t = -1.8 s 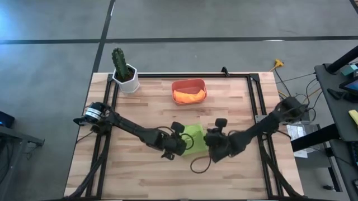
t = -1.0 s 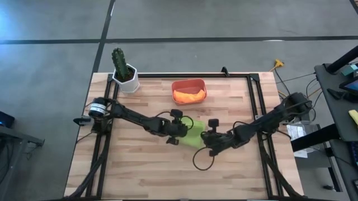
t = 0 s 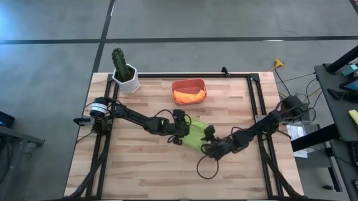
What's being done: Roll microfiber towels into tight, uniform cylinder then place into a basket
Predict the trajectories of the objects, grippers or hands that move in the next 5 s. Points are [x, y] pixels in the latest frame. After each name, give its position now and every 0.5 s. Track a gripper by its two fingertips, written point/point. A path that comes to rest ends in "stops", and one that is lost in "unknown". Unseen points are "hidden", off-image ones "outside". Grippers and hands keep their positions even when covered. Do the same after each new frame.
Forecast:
robot's left gripper: [188, 122]/[188, 128] [181, 128]/[180, 133] [182, 139]/[179, 145] [183, 139]/[180, 144] [181, 137]/[181, 140] [178, 143]/[178, 143] [180, 151]/[180, 151] [181, 149]/[181, 149] [181, 149]/[181, 150] [185, 150]/[182, 158] [190, 147]/[188, 156]
robot's right gripper: [203, 144]/[201, 139] [202, 147]/[201, 144] [200, 151]/[198, 146] [197, 149]/[195, 143] [197, 146]/[197, 145] [199, 145]/[199, 144] [202, 148]/[202, 148] [202, 148]/[202, 148] [202, 147]/[202, 147] [201, 147]/[201, 147] [198, 145]/[198, 145]

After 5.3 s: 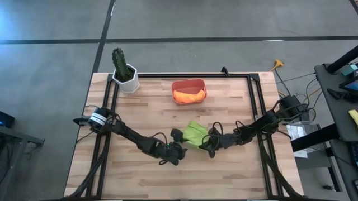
green microfiber towel: [196, 135] [197, 136] [197, 137] [197, 139] [197, 144] [198, 149] [198, 154] [197, 159] stops
robot's left gripper: [189, 140]/[188, 148] [190, 140]/[188, 149] [190, 141]/[189, 146] [190, 147]/[190, 147] [190, 152]/[190, 152] [190, 155]/[190, 155] [190, 157]/[190, 157] [188, 160]/[188, 160] stops
robot's right gripper: [199, 146]/[199, 146] [199, 148]/[199, 148] [199, 149]/[199, 149] [199, 151]/[200, 151] [202, 158]/[202, 158] [204, 162]/[203, 160] [207, 169]/[204, 164] [206, 164]/[202, 161] [203, 164]/[199, 165] [197, 168]/[194, 171] [197, 168]/[195, 171]

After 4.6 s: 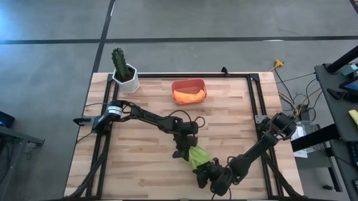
green microfiber towel: [199, 159] [199, 158] [198, 158] [198, 158] [199, 159] [202, 157] [203, 156] [205, 156] stops
robot's left gripper: [188, 160]/[188, 160] [188, 162]/[188, 162] [188, 162]/[188, 162] [190, 159]/[190, 159] [190, 157]/[189, 158] [190, 161]/[188, 163] [191, 156]/[188, 157] [197, 156]/[190, 160] [201, 153]/[195, 157] [201, 154]/[198, 157] [199, 156]/[199, 156]
robot's right gripper: [196, 167]/[193, 170] [198, 168]/[195, 171] [197, 167]/[196, 167] [202, 170]/[201, 170] [204, 170]/[204, 170] [206, 168]/[206, 168] [207, 168]/[207, 168] [206, 167]/[206, 167] [206, 164]/[206, 164] stops

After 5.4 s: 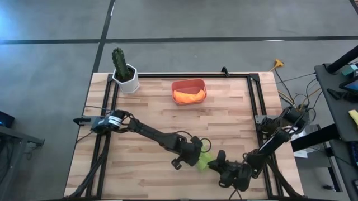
green microfiber towel: [205, 156] [202, 164] [204, 167] [204, 166] [200, 166] [197, 167] [197, 166] [199, 162] [203, 163] stops
robot's left gripper: [193, 157]/[193, 157] [193, 161]/[193, 161] [195, 166]/[195, 167] [197, 162]/[197, 162] [196, 163]/[196, 163] [192, 163]/[192, 163] [192, 161]/[192, 161] [193, 148]/[189, 153] [192, 153]/[189, 159] [196, 158]/[192, 164] [203, 157]/[198, 162]
robot's right gripper: [208, 167]/[207, 164] [208, 168]/[206, 167] [206, 170]/[203, 170] [207, 169]/[204, 170] [200, 172]/[197, 174] [198, 173]/[194, 175] [196, 172]/[195, 172] [198, 169]/[198, 169] [201, 173]/[201, 173] stops

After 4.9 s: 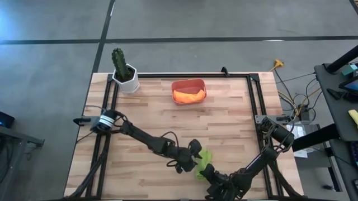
green microfiber towel: [204, 164] [203, 164] [203, 166] [203, 167] [204, 163] [195, 145] [195, 142] [193, 136] [188, 124] [188, 127] [188, 130]
robot's left gripper: [202, 157]/[198, 162] [199, 150]/[195, 152] [203, 158]/[199, 159] [204, 160]/[198, 160] [196, 155]/[196, 155] [188, 142]/[188, 142] [188, 143]/[188, 143] [189, 139]/[189, 139] [178, 116]/[178, 116] [167, 117]/[167, 117] [178, 130]/[178, 130]
robot's right gripper: [202, 173]/[202, 173] [202, 174]/[202, 174] [201, 175]/[201, 175] [200, 176]/[200, 176] [203, 171]/[203, 171] [212, 160]/[211, 159] [215, 152]/[218, 147] [215, 149]/[217, 143] [209, 138]/[210, 132] [197, 131]/[196, 125] [194, 135]/[193, 129]

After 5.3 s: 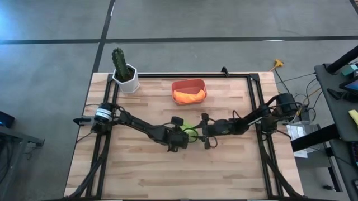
green microfiber towel: [187, 131] [189, 129] [191, 127] [192, 129] [194, 135] [195, 140] [196, 143] stops
robot's left gripper: [181, 131]/[181, 131] [185, 129]/[185, 129] [187, 127]/[187, 127] [187, 126]/[187, 127] [186, 132]/[186, 133] [186, 140]/[186, 141] [187, 134]/[186, 136] [190, 138]/[188, 140] [190, 151]/[187, 153] [189, 140]/[188, 143] [194, 140]/[193, 143]
robot's right gripper: [191, 136]/[191, 129] [191, 135]/[191, 127] [192, 136]/[193, 130] [194, 137]/[194, 137] [193, 145]/[193, 145] [200, 147]/[200, 147] [202, 151]/[202, 151] stops

